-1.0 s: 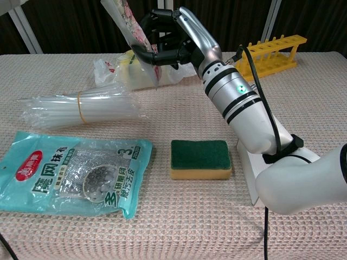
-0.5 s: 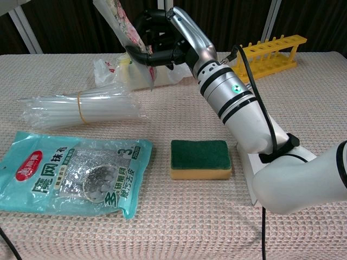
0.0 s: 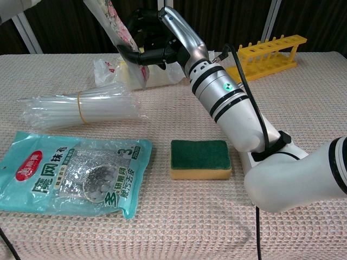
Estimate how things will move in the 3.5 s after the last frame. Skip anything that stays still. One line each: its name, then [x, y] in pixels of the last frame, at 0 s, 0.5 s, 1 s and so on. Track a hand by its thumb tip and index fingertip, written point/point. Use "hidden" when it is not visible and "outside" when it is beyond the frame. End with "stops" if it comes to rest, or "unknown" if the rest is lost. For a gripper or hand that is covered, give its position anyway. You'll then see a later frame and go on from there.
floral hand cream tube: [117, 31] [115, 35] [115, 38] [119, 42] [126, 46] [161, 53] [205, 78] [199, 118]
right robot hand: [118, 47]/[128, 27] [115, 48]/[126, 29] [115, 51]/[125, 30] [116, 50]/[127, 31] [117, 50]/[131, 32] [153, 57]/[164, 39] [200, 67]/[205, 46] outside

